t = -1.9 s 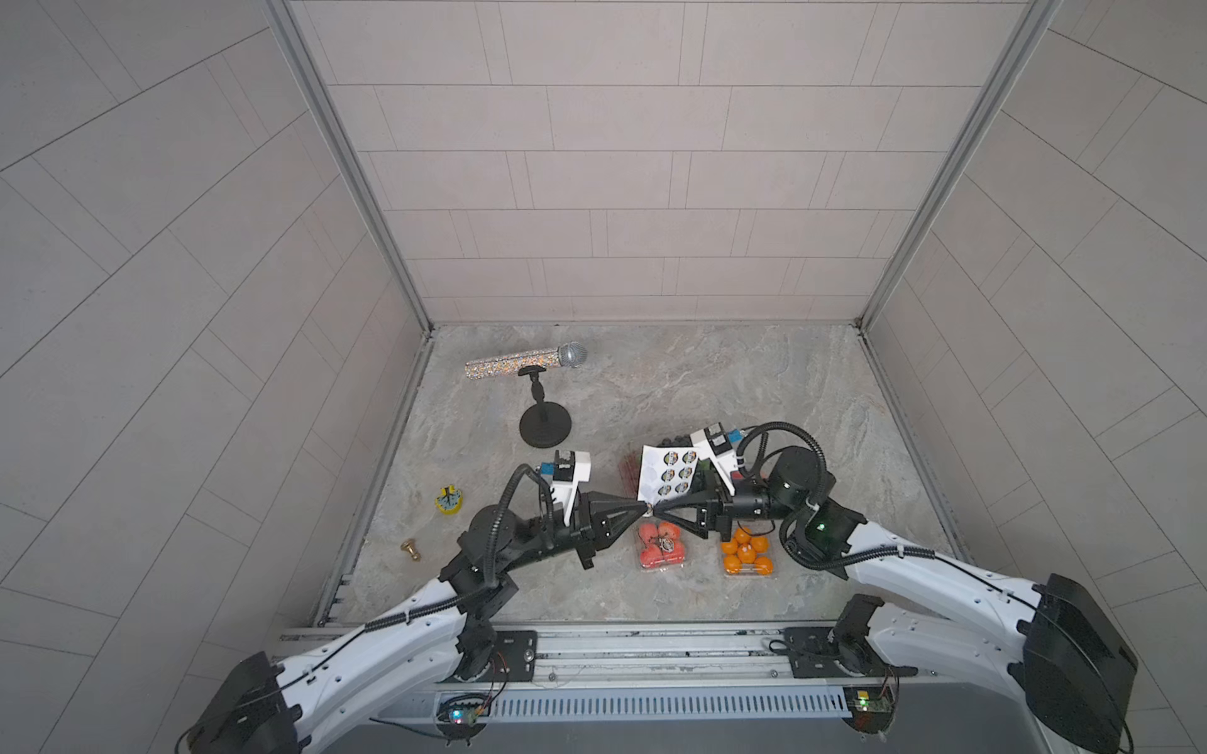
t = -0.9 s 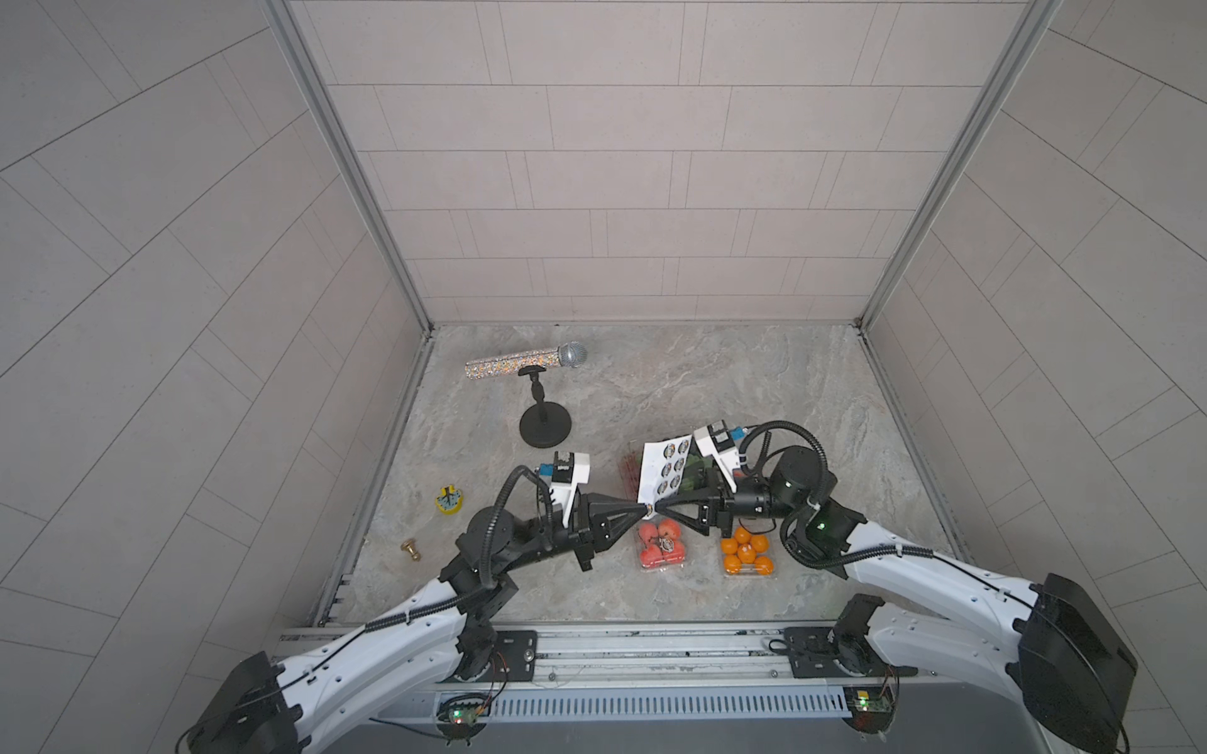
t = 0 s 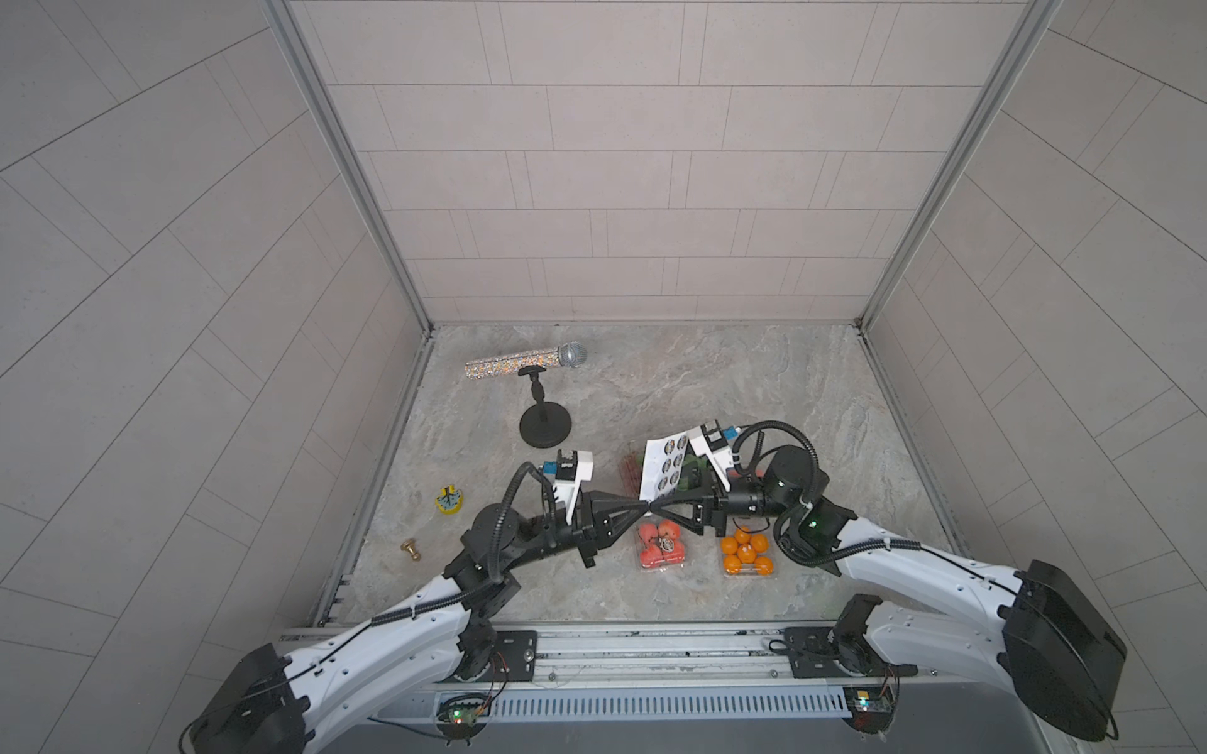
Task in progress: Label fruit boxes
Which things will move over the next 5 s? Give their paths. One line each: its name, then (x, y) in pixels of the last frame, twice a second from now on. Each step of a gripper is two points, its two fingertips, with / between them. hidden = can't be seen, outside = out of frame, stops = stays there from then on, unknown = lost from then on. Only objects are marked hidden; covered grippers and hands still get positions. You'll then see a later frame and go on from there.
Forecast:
white sticker sheet: (664, 469) (664, 473) (665, 476) (666, 481) (665, 486) (663, 490) (647, 479) (622, 456) stops
round fruit sticker: hidden (649, 505) (648, 506) (646, 510) (645, 515) (644, 518) (633, 508) (615, 488) stops
left gripper: (649, 503)/(649, 507) (647, 503)/(647, 507) (646, 504)/(646, 508) (633, 487)/(645, 515) (629, 474)/(651, 506) (644, 481)/(656, 495) (644, 478)/(644, 481) (622, 456)/(622, 460) stops
right gripper: (647, 503)/(647, 507) (655, 503)/(655, 507) (659, 497)/(659, 500) (660, 495)/(660, 499) (659, 500)/(659, 503) (657, 502)/(657, 506) (665, 492)/(659, 502) (674, 474)/(657, 493) (638, 476)/(624, 496) (622, 476)/(610, 494) (620, 477)/(609, 489)

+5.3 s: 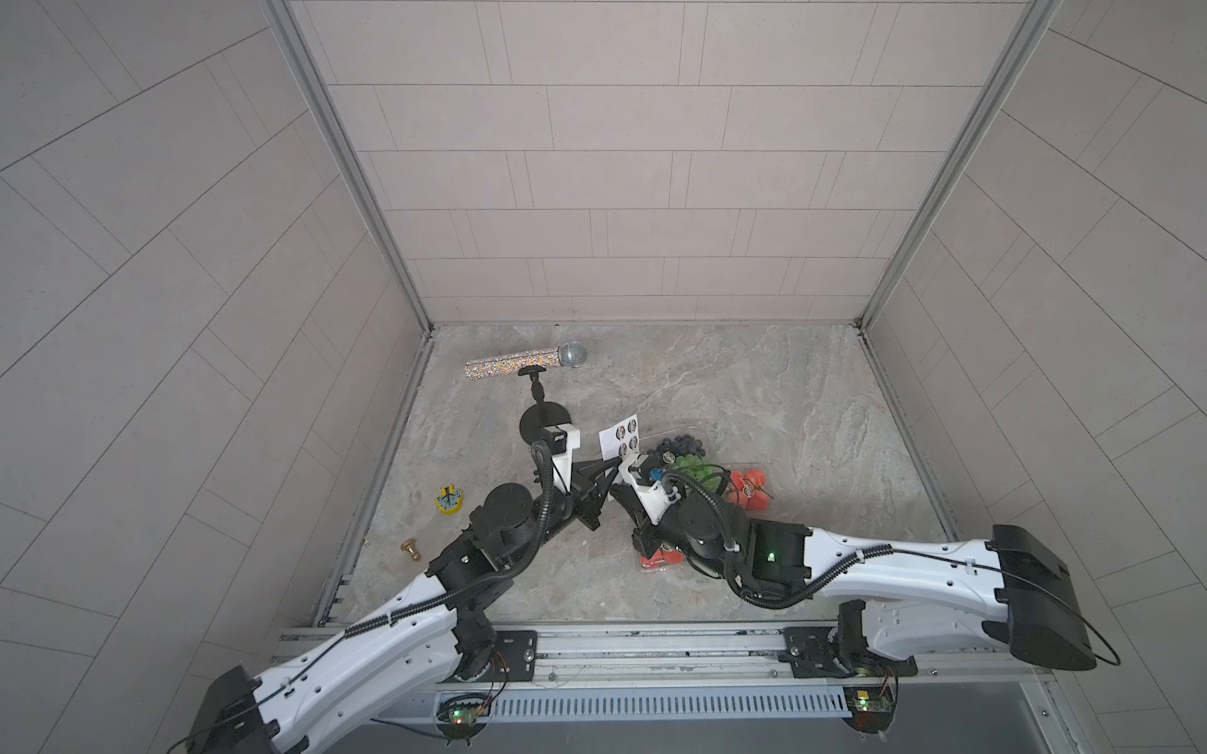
white sticker sheet: (622, 454) (619, 454) (621, 454) (621, 454) (613, 451) (612, 451) (613, 452) (611, 451) (606, 452) (604, 455) (570, 481)
round fruit sticker: (615, 484) (615, 486) (615, 484) hidden (607, 484) (608, 485) (609, 487) (610, 489) (613, 492) (623, 494) (675, 496)
left gripper: (622, 456)/(622, 460) (621, 454)/(621, 460) (621, 454)/(621, 460) (621, 456)/(621, 460) (615, 452)/(615, 458) (615, 451)/(615, 457) (616, 452)/(616, 458) (615, 452)/(615, 458) (616, 452)/(616, 458) (608, 453)/(608, 459) (575, 477)/(575, 483)
right gripper: (619, 479)/(609, 488) (622, 488)/(617, 498) (619, 481)/(611, 490) (613, 484)/(607, 490) (616, 489)/(611, 495) (620, 485)/(611, 496) (617, 480)/(605, 495) (612, 487)/(607, 491) (615, 490)/(611, 494) (625, 492)/(621, 496) (688, 494)/(685, 498)

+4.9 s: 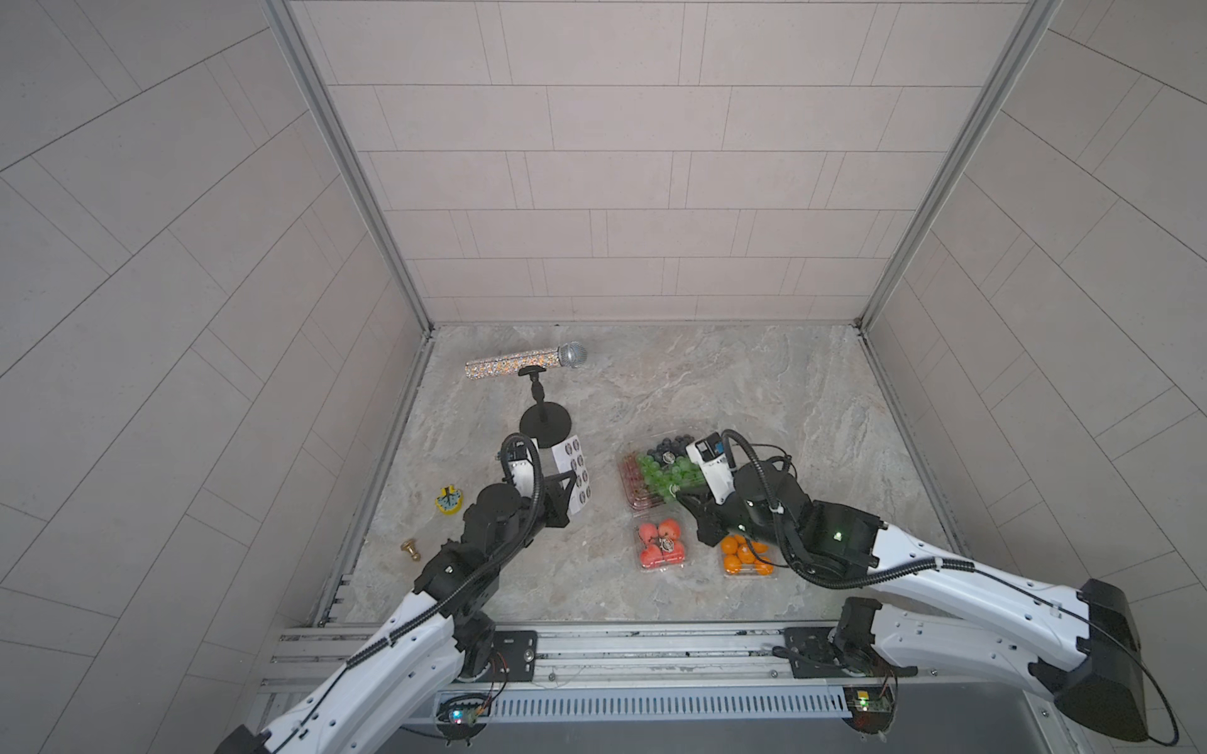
white sticker sheet: (570, 475) (573, 520) stops
round fruit sticker: (675, 496) hidden hidden hidden hidden hidden (749, 547) stops
left gripper: (575, 471)/(575, 477) (573, 515)/(573, 520) (567, 511)/(570, 524) (561, 508)/(566, 527) (560, 506)/(566, 527) (558, 503)/(568, 526) (558, 503)/(568, 526) (534, 473)/(558, 492) (467, 453)/(518, 454) (451, 444)/(507, 435) (458, 439)/(513, 432)
right gripper: (679, 492)/(675, 496) (749, 507)/(747, 511) (747, 518)/(745, 521) (745, 528)/(743, 532) (744, 536)/(742, 540) (746, 542)/(744, 545) (748, 543)/(747, 546) (760, 473)/(758, 477) (780, 453)/(820, 452) (785, 438)/(843, 442) (788, 430)/(853, 437)

